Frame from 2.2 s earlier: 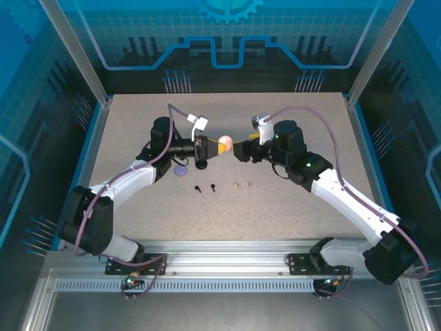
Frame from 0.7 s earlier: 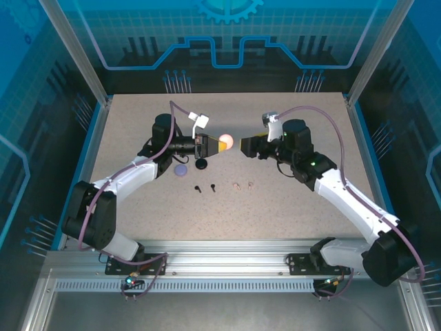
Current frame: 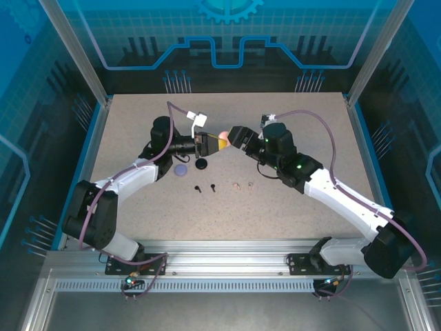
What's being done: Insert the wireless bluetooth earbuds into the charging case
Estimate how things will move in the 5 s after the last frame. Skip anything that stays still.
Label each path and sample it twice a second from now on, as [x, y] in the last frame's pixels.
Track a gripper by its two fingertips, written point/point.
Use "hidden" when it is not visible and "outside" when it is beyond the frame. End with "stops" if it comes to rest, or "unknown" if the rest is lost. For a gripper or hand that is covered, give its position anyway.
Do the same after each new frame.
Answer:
robot's right gripper: [231, 132]/[245, 140] [222, 131]/[233, 140] [224, 131]/[229, 136] [225, 131]/[230, 136] [225, 131]/[230, 136] [228, 125]/[241, 133] [233, 134]/[248, 130] [228, 140]/[241, 136] [239, 139]/[250, 137] [238, 139]/[246, 137] [236, 140]/[242, 139]

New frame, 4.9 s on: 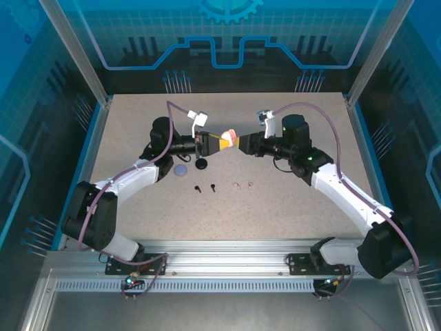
pink charging case: [229, 138] [229, 137] [229, 137] [232, 132] [241, 127] [240, 133] [236, 135] [232, 137] [230, 137] [230, 138] [218, 136]
robot's left gripper: [227, 142]/[228, 143] [228, 141]/[228, 142] [228, 141]/[229, 142] [227, 138]/[228, 141] [221, 122]/[223, 127] [224, 127]/[226, 133] [228, 136]/[229, 141] [230, 141]/[231, 145] [230, 142]/[231, 144] [230, 142]/[230, 144] [220, 138]/[221, 140]
robot's right gripper: [237, 140]/[243, 138] [234, 141]/[239, 140] [235, 139]/[236, 138] [238, 133]/[238, 133] [249, 127]/[249, 127] [247, 132]/[247, 132] [241, 134]/[241, 134] [236, 136]/[236, 136] [235, 136]/[235, 136] [236, 136]/[243, 129] [248, 152]/[259, 146]

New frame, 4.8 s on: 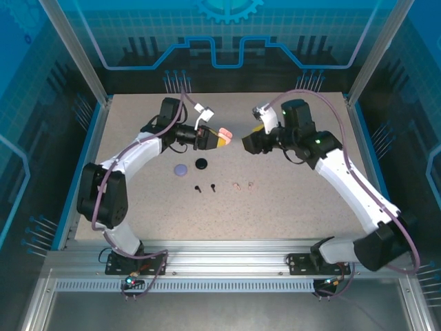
pink charging case: [223, 137] [210, 134] [201, 139] [194, 137] [194, 138] [194, 138] [194, 139] [194, 139] [195, 140] [198, 139] [206, 138]
robot's left gripper: [224, 141]/[225, 143] [212, 139]/[214, 141] [204, 142]/[206, 145] [196, 141]/[199, 144] [196, 142]/[199, 145] [196, 142]/[199, 145] [196, 143]/[199, 145] [197, 143]/[200, 146] [197, 143]/[200, 146] [200, 143]/[203, 146] [205, 143]/[208, 146]
robot's right gripper: [243, 140]/[253, 132] [245, 173]/[257, 168] [232, 182]/[245, 179] [231, 182]/[241, 180] [231, 185]/[240, 183] [232, 185]/[240, 183] [232, 185]/[239, 183] [233, 185]/[239, 183] [234, 184]/[238, 183] [234, 174]/[238, 173] [235, 142]/[239, 141]

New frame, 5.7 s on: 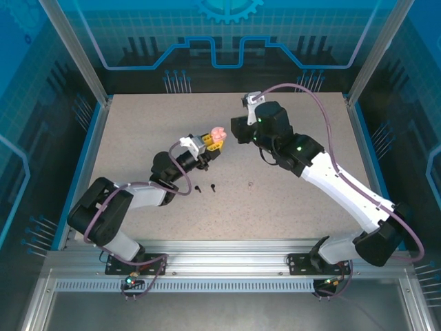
robot's right gripper: [234, 120]/[239, 119] [222, 126]/[227, 124] [220, 125]/[225, 123] [219, 127]/[223, 126] [219, 129]/[223, 127] [221, 130]/[225, 128] [219, 129]/[223, 128] [215, 131]/[227, 127] [231, 118]/[247, 116] [253, 144]/[269, 146] [249, 174]/[261, 174]

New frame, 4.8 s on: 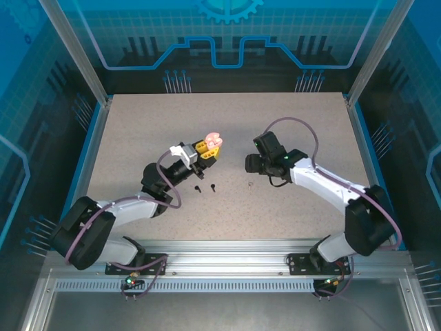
pink charging case: [214, 141] [214, 143] [214, 143] [214, 143] [214, 143] [216, 145] [218, 145] [220, 144] [223, 144] stops
pink earbud: [211, 143] [211, 145] [211, 145] [212, 146] [212, 146] [213, 147] [215, 147] [218, 146] [221, 146] stops
robot's left gripper: [215, 143]/[218, 148] [215, 145]/[218, 150] [216, 146]/[219, 151] [216, 146]/[219, 151] [216, 146]/[219, 151] [218, 147]/[221, 152] [218, 148]/[221, 152] [220, 149]/[223, 154] [224, 146]/[227, 151] [228, 144]/[230, 149] [228, 145]/[231, 150]
robot's right gripper: [251, 164]/[265, 165] [246, 180]/[256, 179] [246, 182]/[255, 181] [247, 184]/[254, 183] [247, 183]/[254, 183] [249, 183]/[253, 183] [247, 174]/[250, 174] [249, 146]/[253, 145] [241, 130]/[246, 129] [234, 133]/[239, 132] [231, 133]/[236, 131]

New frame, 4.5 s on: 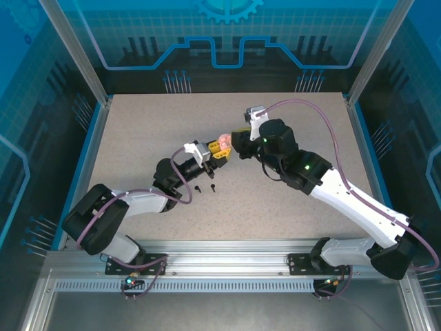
pink charging case: [225, 142] [226, 143] [227, 144] [227, 144] hidden [228, 143] [229, 145] [230, 149] [236, 154] [251, 160] [259, 166]
robot's left gripper: [228, 144]/[230, 149] [228, 145]/[231, 150] [229, 145]/[232, 150] [229, 146]/[232, 151] [229, 146]/[232, 150] [229, 145]/[232, 150] [230, 146]/[232, 151] [231, 148]/[234, 153] [233, 152]/[235, 156] [253, 162]/[256, 165] [259, 171]/[261, 173]
robot's right gripper: [234, 133]/[239, 132] [231, 132]/[236, 131] [229, 135]/[233, 134] [230, 138]/[235, 136] [226, 140]/[236, 137] [226, 128]/[242, 123] [226, 120]/[241, 117] [223, 129]/[232, 128] [246, 143]/[256, 142] [273, 153]/[286, 155] [277, 159]/[290, 162]

